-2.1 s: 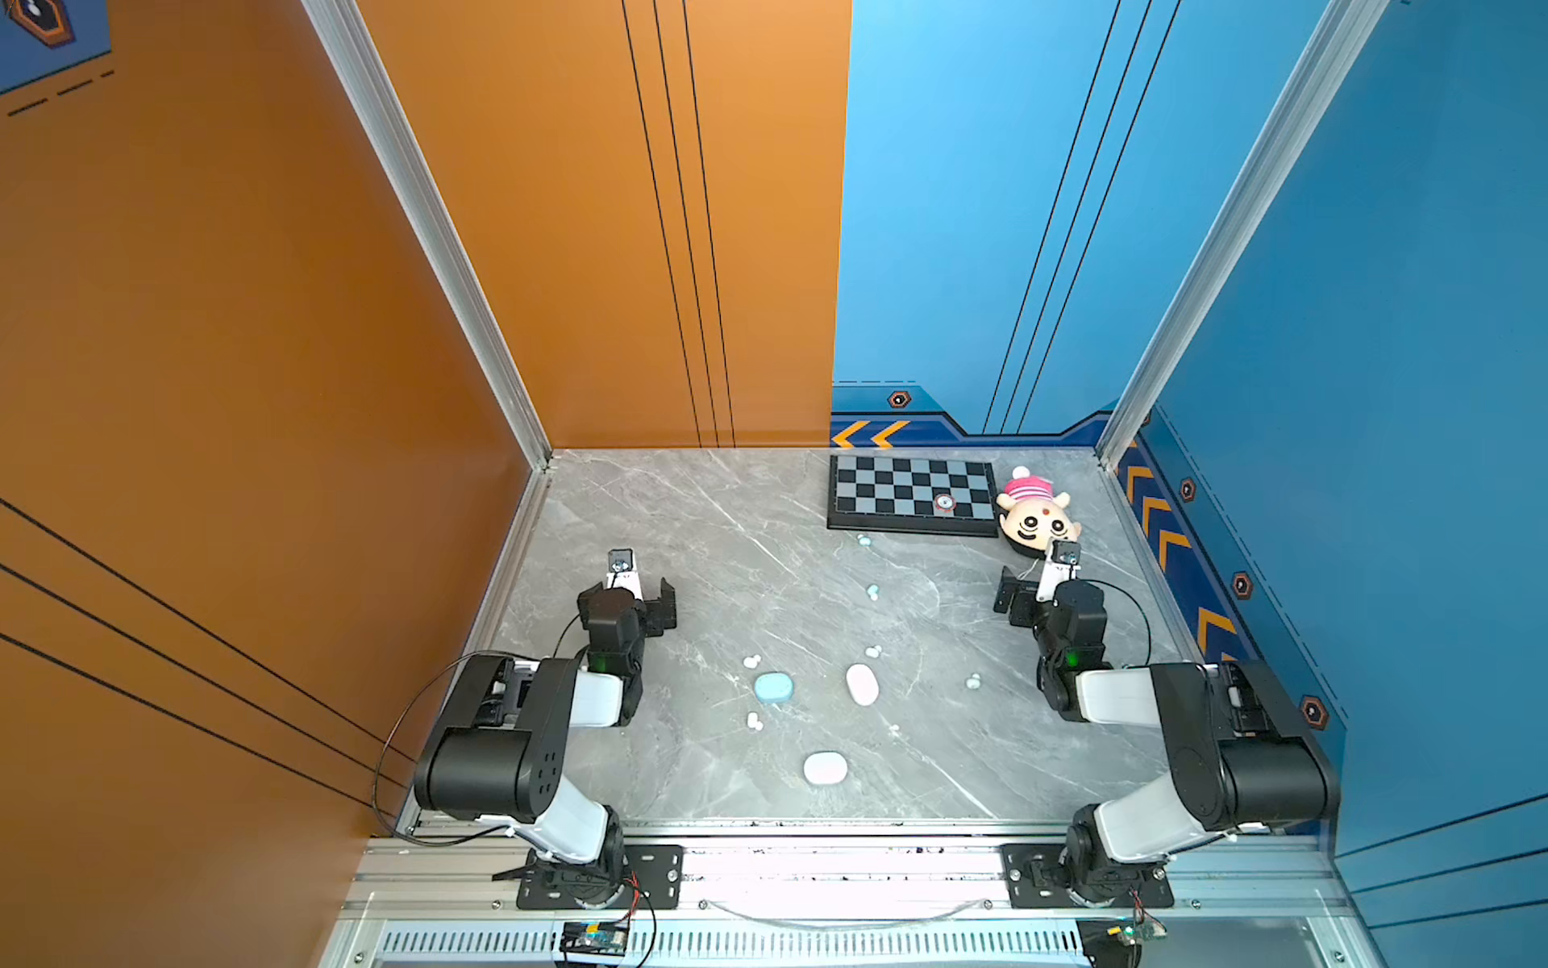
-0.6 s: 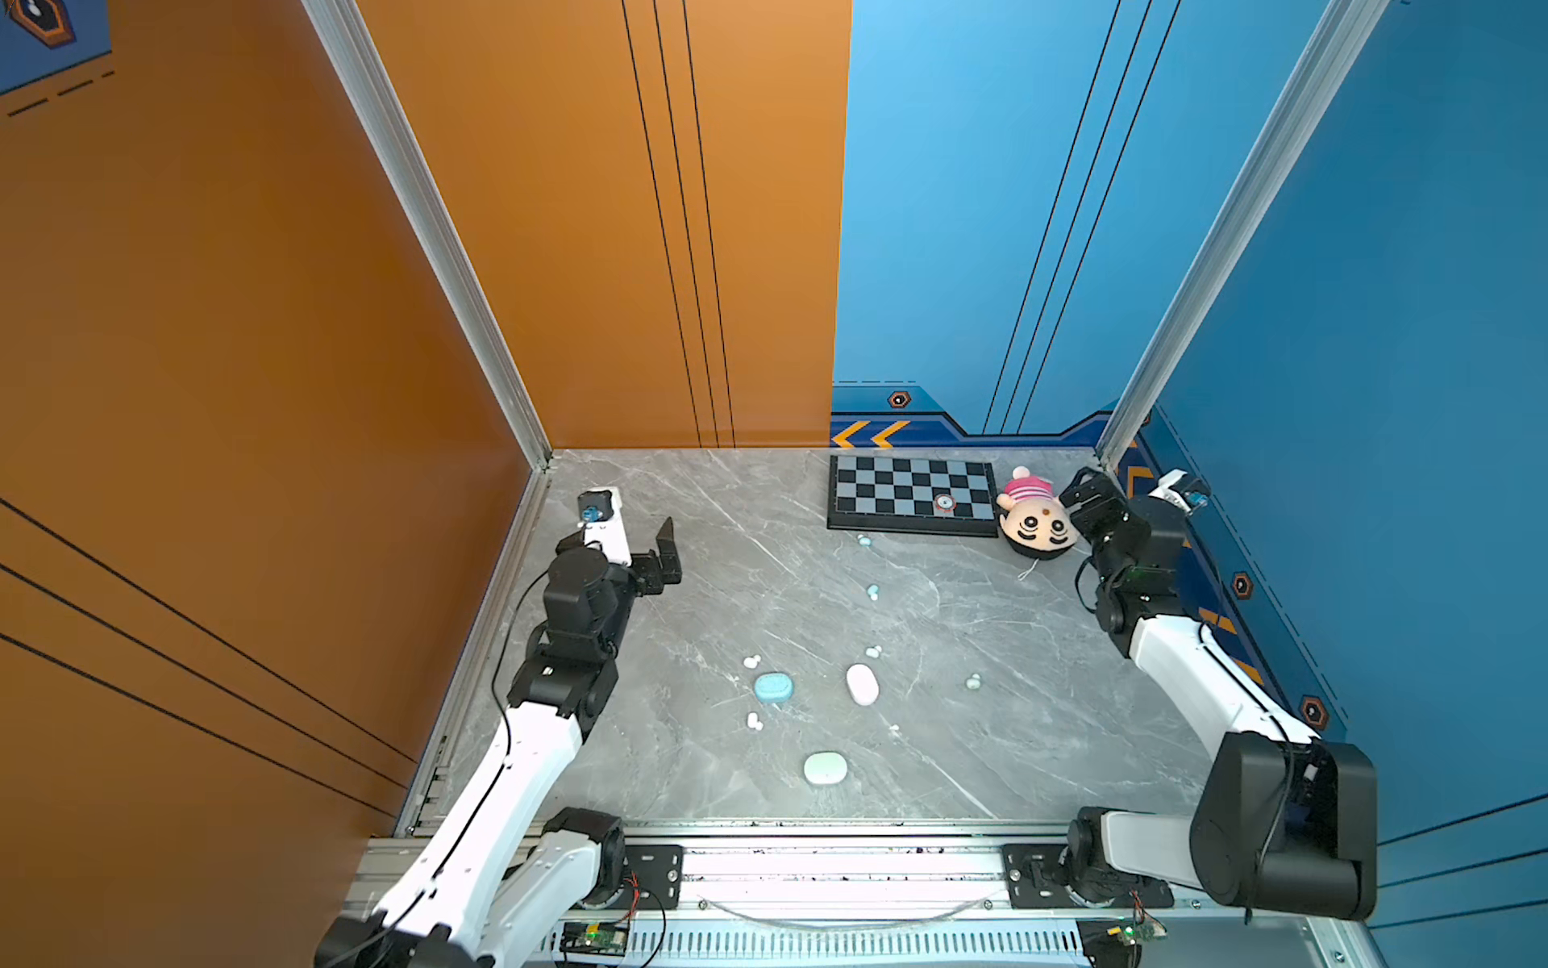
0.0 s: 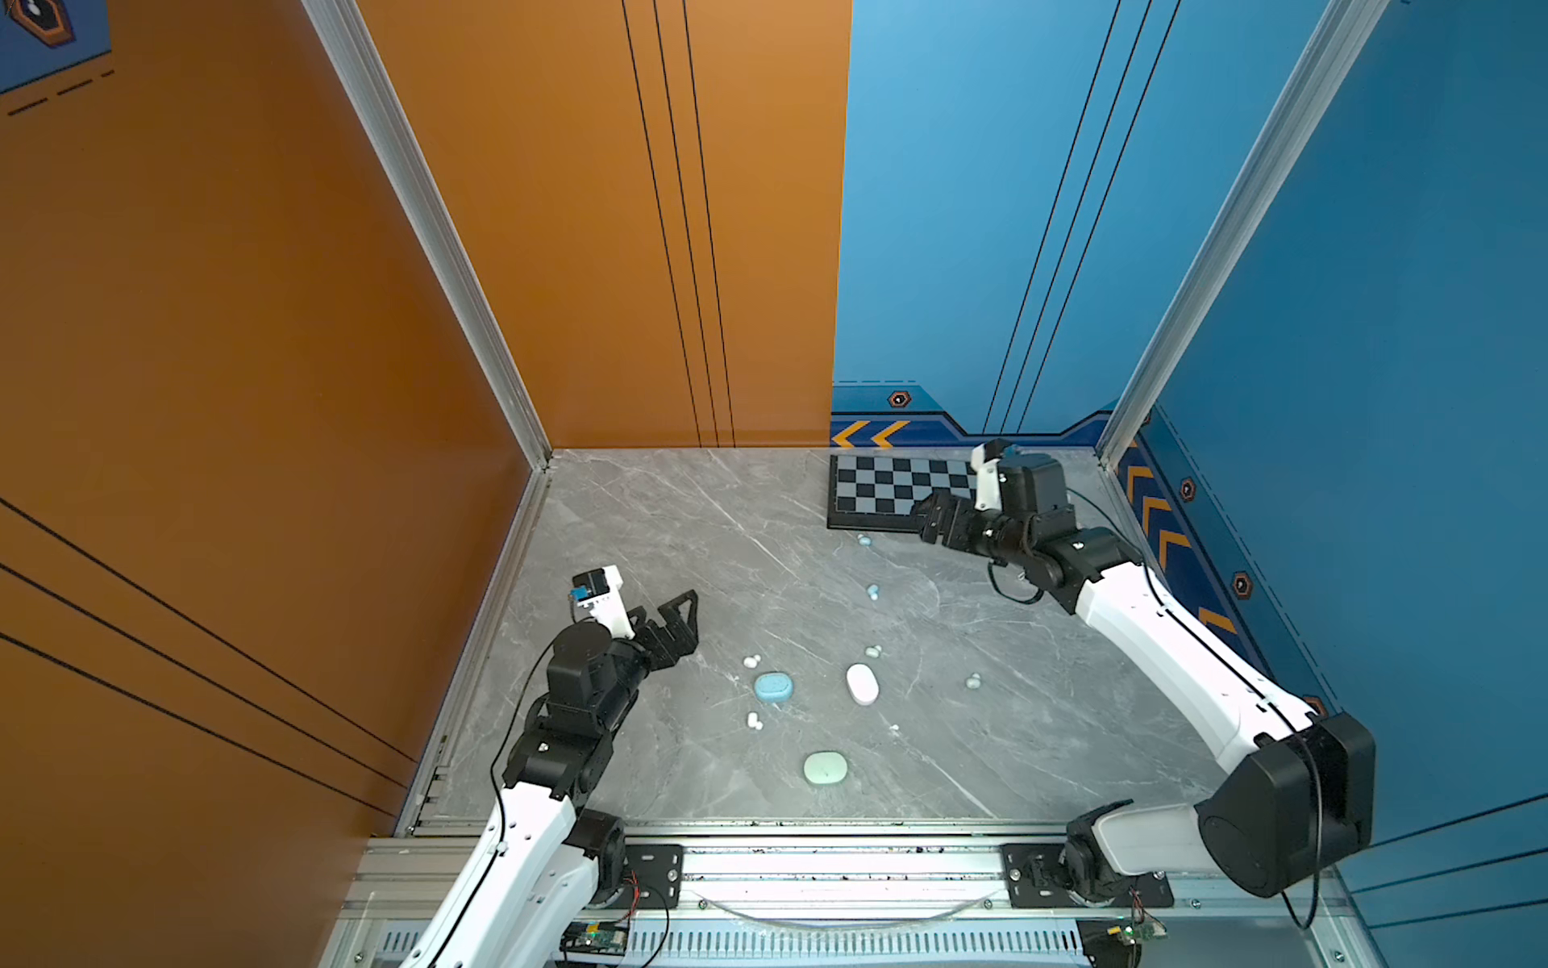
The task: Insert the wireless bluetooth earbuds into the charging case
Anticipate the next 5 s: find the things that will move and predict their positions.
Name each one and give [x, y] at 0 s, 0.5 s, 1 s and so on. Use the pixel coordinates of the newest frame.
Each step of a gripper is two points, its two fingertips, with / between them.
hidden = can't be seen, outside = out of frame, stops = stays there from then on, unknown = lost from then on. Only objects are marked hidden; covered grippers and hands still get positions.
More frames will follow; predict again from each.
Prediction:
white charging case: [861, 685] hidden [861, 685] [861, 685] [859, 671] [856, 652] [853, 638] [847, 648] [837, 659] [835, 654] [835, 645]
robot's left gripper: [646, 610]/[695, 596] [718, 629]/[771, 651] [738, 637]/[788, 668] [741, 634]/[793, 667] [743, 633]/[795, 665] [744, 630]/[797, 662] [750, 623]/[796, 658] [795, 640]/[817, 690] [821, 645]/[831, 685] [831, 653]/[837, 683] [832, 647]/[838, 671]
robot's right gripper: [914, 511]/[964, 524] [847, 694]/[897, 670] [852, 695]/[897, 671] [850, 699]/[883, 680] [858, 697]/[881, 684] [860, 697]/[878, 684] [859, 648]/[873, 632] [860, 667]/[864, 644] [853, 682]/[854, 657] [848, 685]/[848, 661] [844, 677]/[848, 647]

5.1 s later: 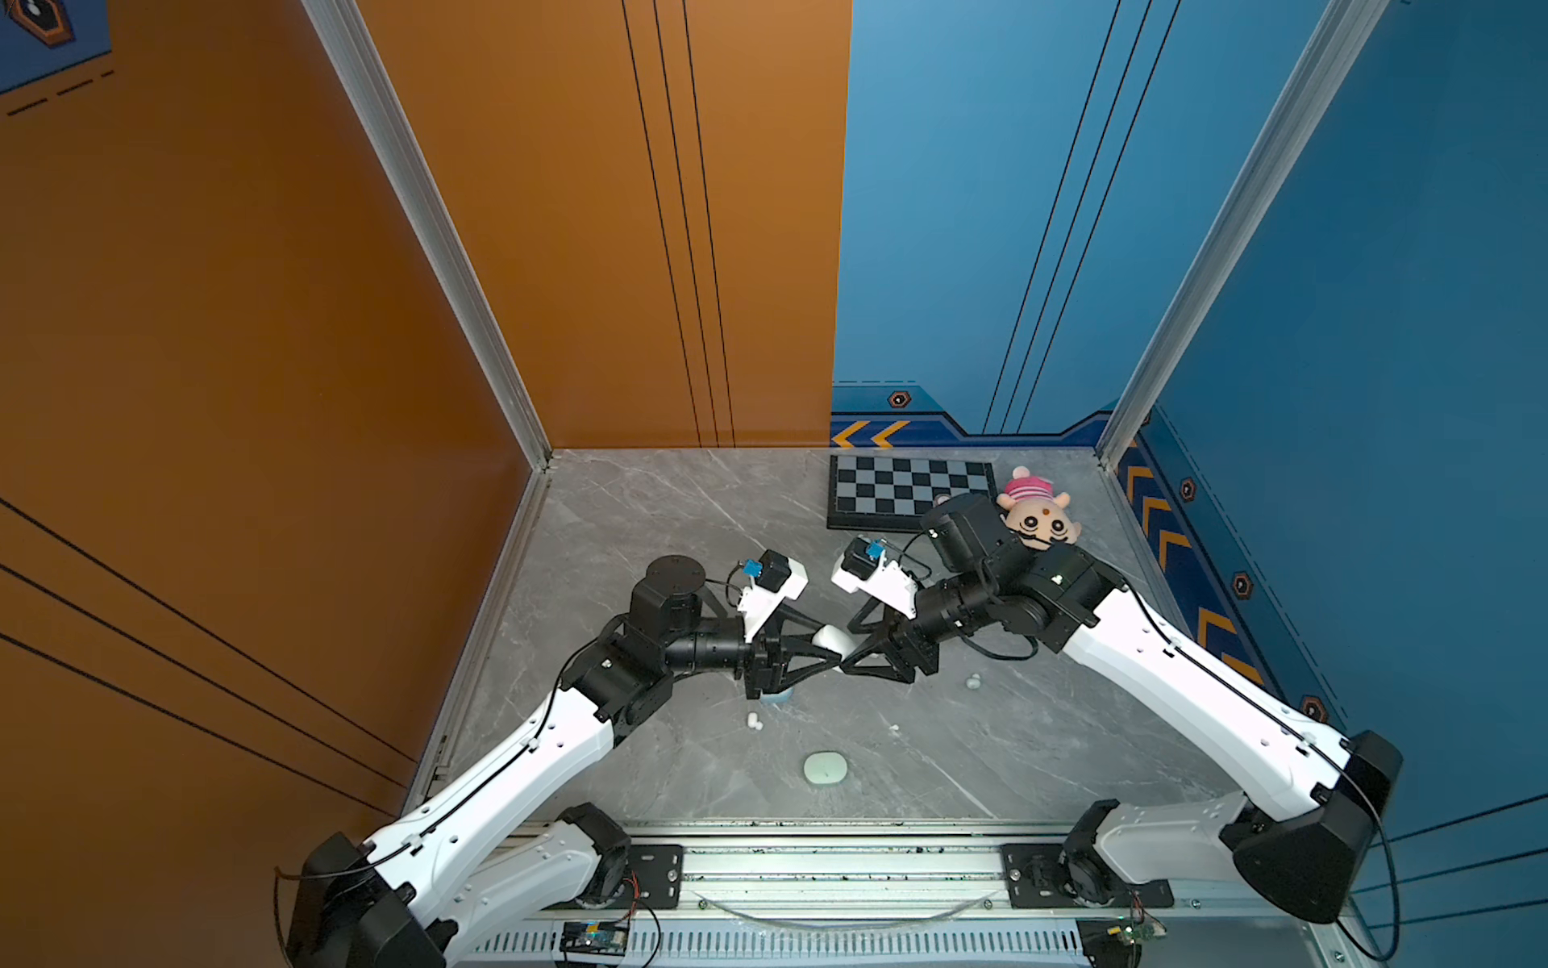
white charging case: [835, 644] [836, 597] [838, 563] [835, 546] [832, 541] [831, 538] [829, 537] stops
robot's left gripper: [832, 636]/[839, 660] [826, 585]/[834, 603] [833, 547]/[839, 561] [829, 535]/[836, 546] [827, 530]/[833, 541] [826, 529]/[832, 538] [817, 519]/[829, 532] [807, 526]/[822, 543] [816, 536]/[829, 553] stops
robot's right gripper: [843, 667]/[850, 631] [861, 558]/[880, 536] [845, 544]/[851, 539] [843, 540]/[845, 536] [841, 539]/[842, 537] [841, 537]/[843, 535] [841, 536]/[844, 534] [841, 531]/[843, 530] [835, 536]/[836, 534] stops

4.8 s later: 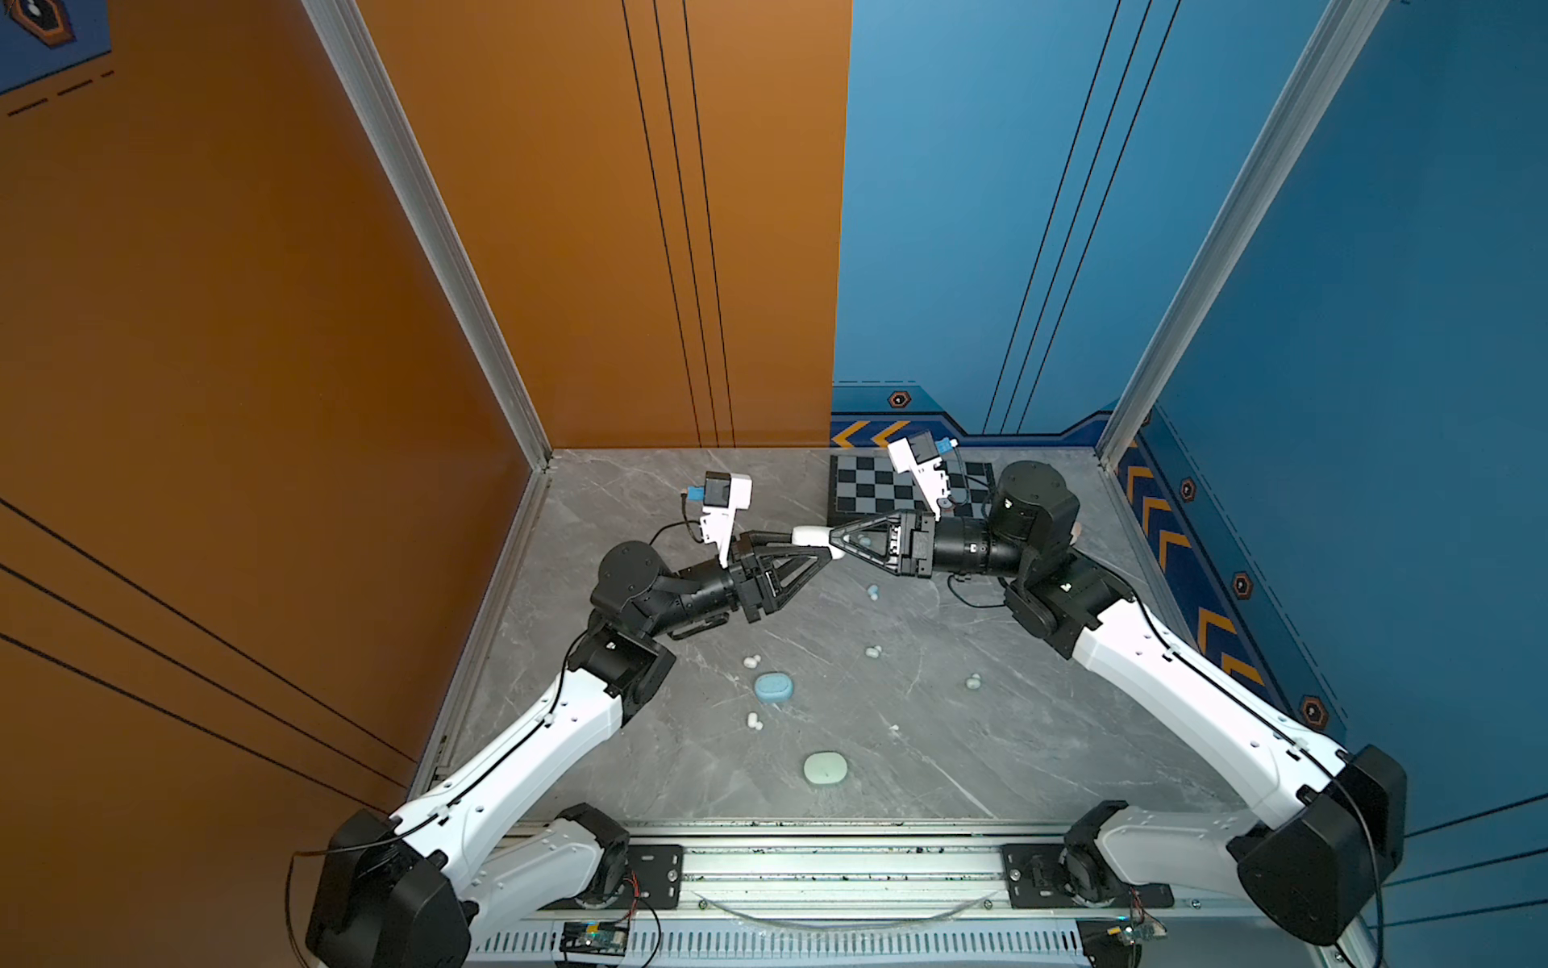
white charging case: [817, 540] [817, 540] [826, 542] [834, 544] [837, 544] [838, 542] [839, 551] [839, 571] [839, 590] [827, 593] [784, 632]
robot's left gripper: [822, 542]/[829, 553] [823, 543]/[830, 555] [827, 549]/[834, 561] [835, 558]/[842, 571] [840, 561]/[846, 574] [840, 558]/[846, 571] [811, 539]/[827, 567] [806, 524]/[825, 554] [828, 556]/[835, 571] [818, 567]/[821, 571] [768, 609]/[772, 613]
robot's right gripper: [830, 539]/[832, 537] [828, 545]/[834, 542] [835, 528]/[842, 526] [839, 514]/[850, 511] [837, 534]/[843, 529] [842, 532]/[843, 531] [860, 526]/[862, 524] [846, 559]/[848, 556] [841, 568]/[843, 564] [838, 567]/[857, 540] [874, 528]/[903, 519]

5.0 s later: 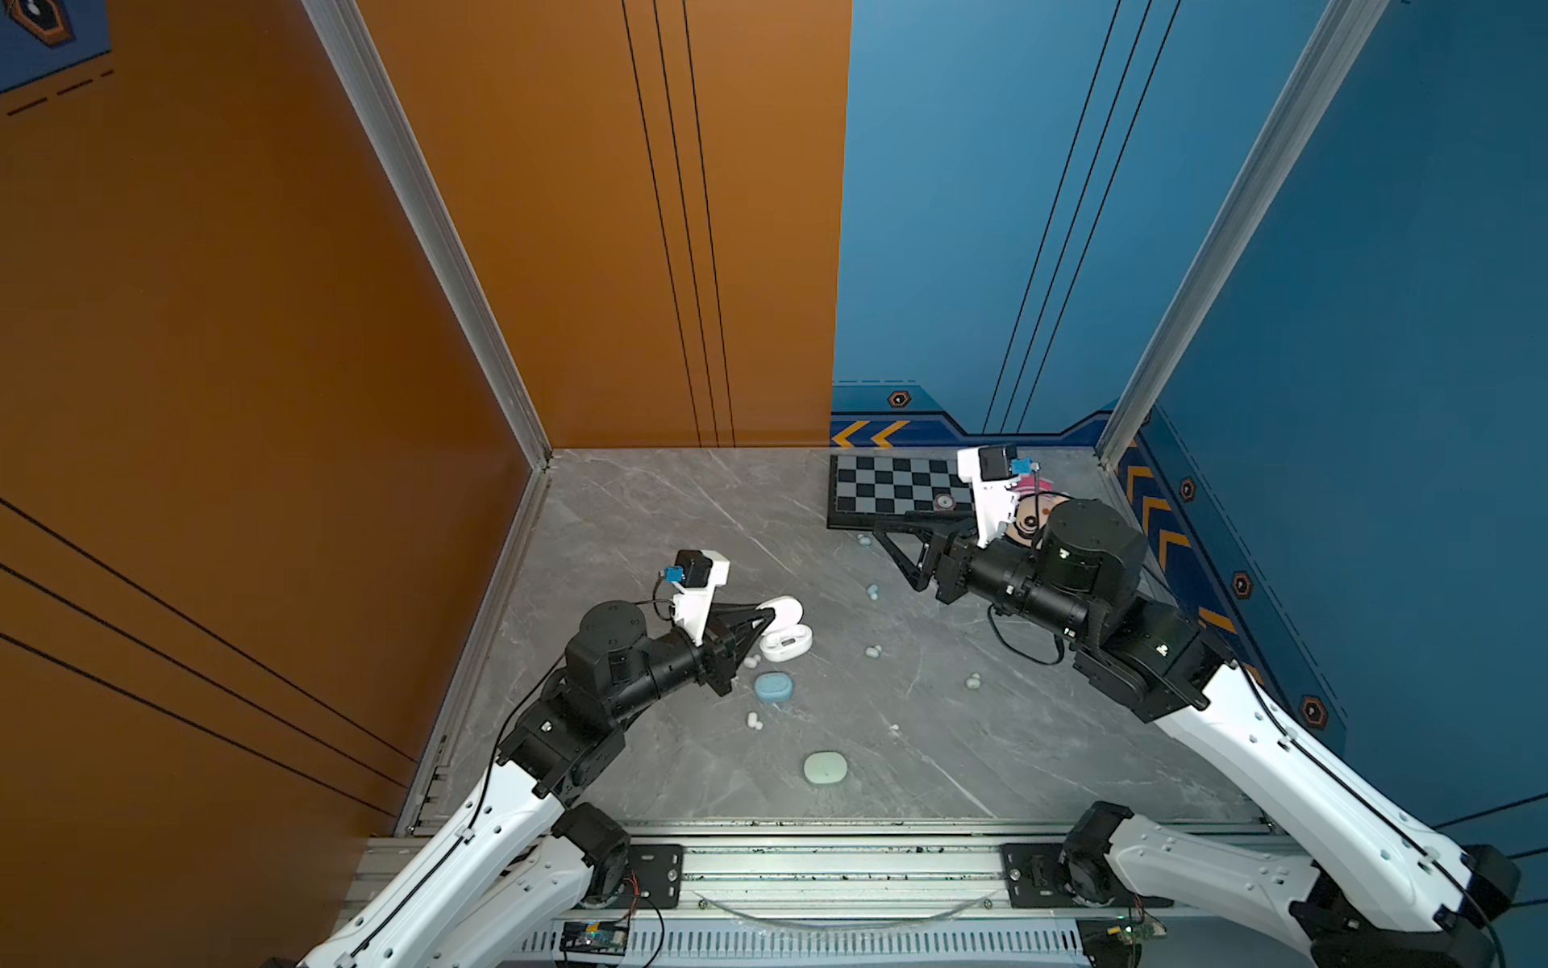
white charging case: [784, 632] [737, 653] [691, 673] [681, 678] stops
robot's left gripper: [768, 609]/[772, 613] [667, 642]/[673, 644] [659, 660]/[664, 662] stops
robot's right gripper: [874, 528]/[903, 519] [778, 612]/[800, 594] [735, 674]/[748, 649] [734, 673]/[744, 650] [738, 678]/[747, 659] [741, 681]/[750, 660] [753, 674]/[763, 653] [755, 671]/[764, 653] [757, 637]/[773, 623] [748, 629]/[771, 630] [709, 638]/[732, 647]

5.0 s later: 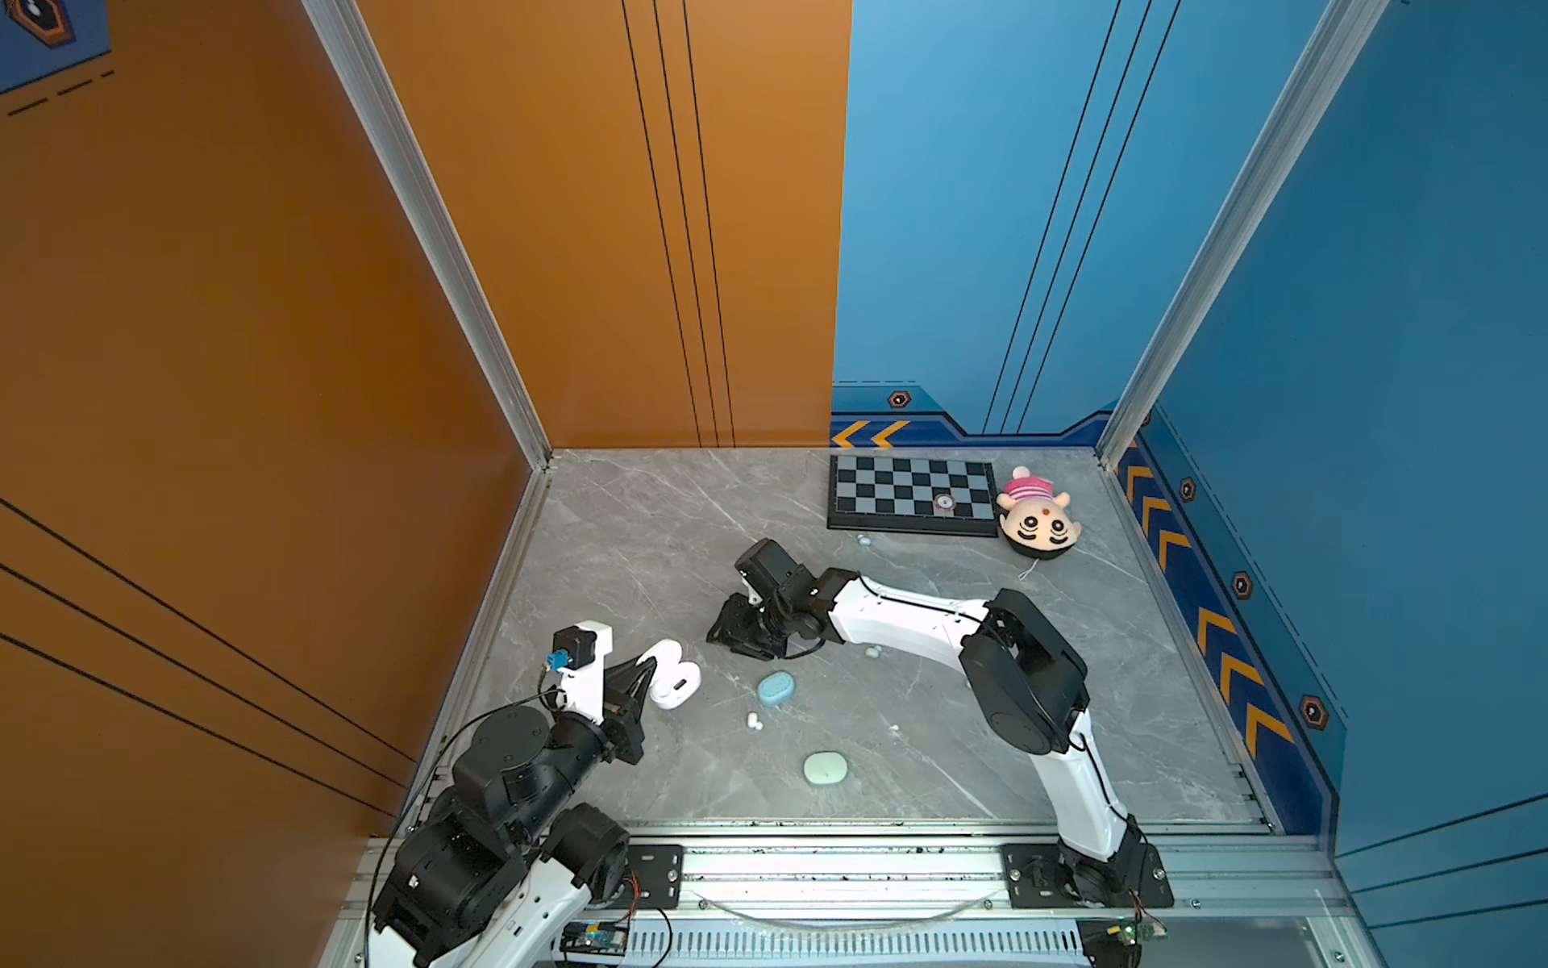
white charging case: [672, 675] [672, 675] [672, 675] [672, 675] [672, 675] [673, 675] [675, 675] [677, 675] [696, 656] [730, 622] [755, 602]
robot's left gripper: [649, 659]/[655, 661] [649, 658]/[654, 660] [649, 658]/[654, 660] [649, 658]/[654, 660] [649, 658]/[654, 660] [649, 658]/[654, 660] [651, 658]/[656, 660] [651, 658]/[656, 660] [674, 644]/[680, 647] [714, 599]/[719, 602] [737, 582]/[742, 585]
robot's right gripper: [709, 638]/[732, 647] [718, 650]/[740, 660] [752, 623]/[774, 633] [772, 619]/[800, 625] [770, 612]/[796, 616] [777, 613]/[796, 616] [780, 612]/[794, 614] [784, 611]/[792, 611] [780, 601]/[787, 601] [805, 552]/[811, 552] [787, 574]/[792, 572]

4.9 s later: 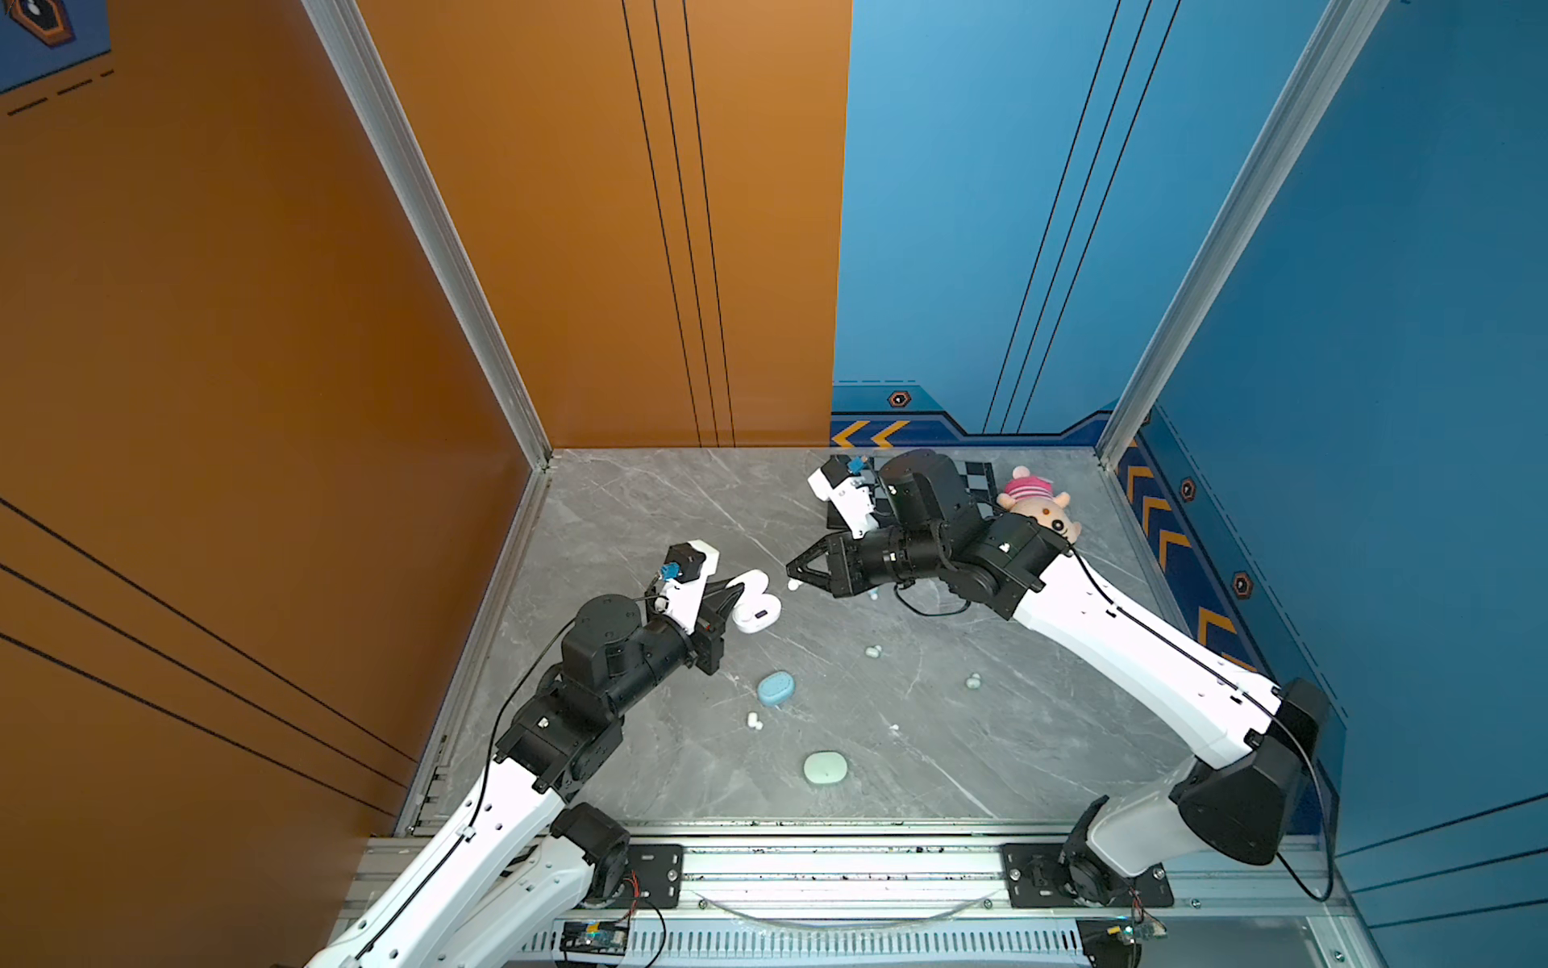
white charging case: [755, 603] [757, 598] [757, 598] [757, 598] [754, 598] [728, 605] [672, 622] [653, 639] stops
white earbud: [793, 583] [776, 588] [771, 593] [768, 597] [765, 600] [740, 609] [687, 624] [668, 641] stops
robot's left gripper: [736, 583]/[741, 586] [738, 576]/[743, 580] [738, 576]/[743, 580] [738, 576]/[743, 580] [738, 576]/[743, 580] [708, 578]/[714, 580] [650, 607]/[657, 609] [630, 625]/[636, 627] stops
robot's right gripper: [790, 570]/[795, 568] [772, 577]/[777, 575] [766, 582]/[773, 579] [764, 584]/[773, 580] [762, 582]/[774, 576] [789, 549]/[806, 547] [771, 688]/[791, 687] [740, 729]/[760, 725] [734, 728]/[754, 724] [721, 714]/[741, 709] [729, 722]/[750, 718]

